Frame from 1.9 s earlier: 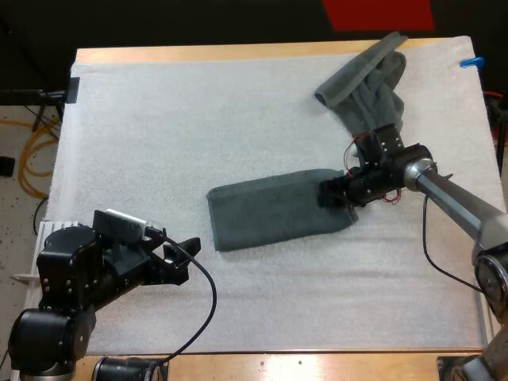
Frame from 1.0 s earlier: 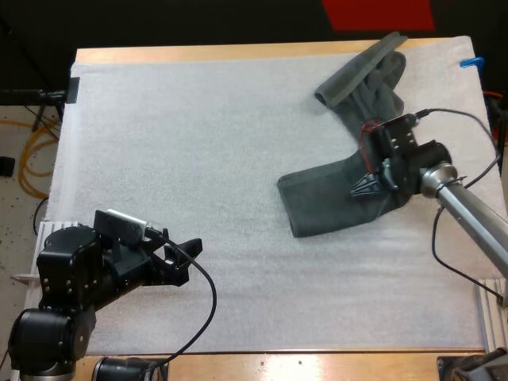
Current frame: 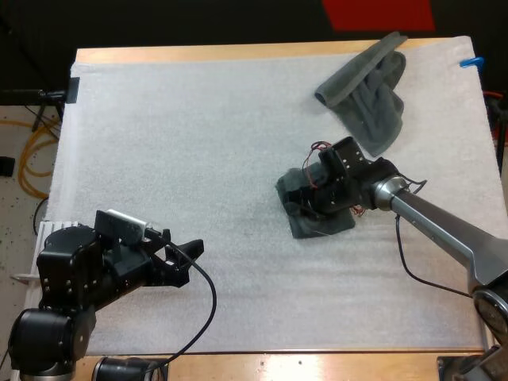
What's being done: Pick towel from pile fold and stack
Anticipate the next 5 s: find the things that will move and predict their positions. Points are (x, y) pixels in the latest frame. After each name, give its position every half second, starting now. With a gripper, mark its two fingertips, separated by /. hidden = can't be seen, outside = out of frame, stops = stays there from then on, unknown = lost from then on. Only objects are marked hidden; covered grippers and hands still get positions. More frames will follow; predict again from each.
folded dark gray towel: (316, 201) (306, 203) (306, 203) (306, 203) (306, 203) (308, 203) (316, 202) (317, 202) (232, 176) (141, 198) (137, 199)
robot's left gripper: (172, 236)/(201, 241) (173, 236)/(201, 241) (175, 237)/(204, 241) (215, 205)/(242, 199) (270, 221)/(297, 206) (289, 216)/(314, 197) (312, 220)/(339, 202) (324, 213)/(326, 212) (238, 176)/(240, 176) (139, 189)/(141, 189) (117, 184)/(135, 182)
robot's right gripper: (292, 207)/(306, 203) (278, 198)/(307, 180) (293, 200)/(324, 176) (347, 202)/(388, 163) (383, 221)/(431, 184) (387, 222)/(436, 185) (387, 222)/(436, 185) (388, 223)/(436, 186) (388, 223)/(436, 186) (386, 219)/(435, 182) (385, 220)/(433, 183)

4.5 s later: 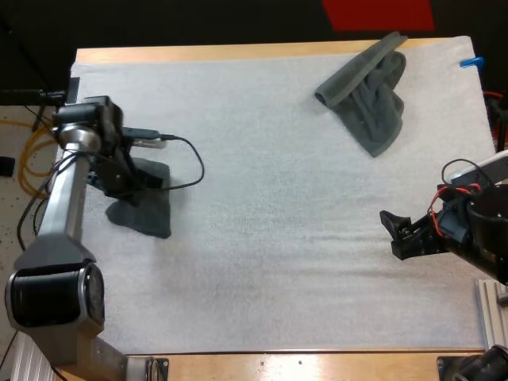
folded dark gray towel: (141, 198) (137, 199) (134, 200) stops
robot's left gripper: (139, 189)/(141, 189) (117, 184)/(135, 182) (90, 183)/(112, 183) (126, 201)/(146, 198) (124, 194)/(144, 192) (95, 131)/(120, 129) (62, 144)/(93, 144) (70, 182)/(103, 184) (64, 260)/(96, 259) (87, 315)/(114, 312) (81, 274)/(109, 271)
robot's right gripper: (386, 219)/(435, 182) (385, 220)/(433, 183) (385, 220)/(433, 183) (385, 220)/(433, 183) (364, 220)/(408, 183) (341, 199)/(383, 166) (445, 153)/(502, 138) (479, 177)/outside (480, 252)/outside (486, 266)/outside (471, 265)/outside

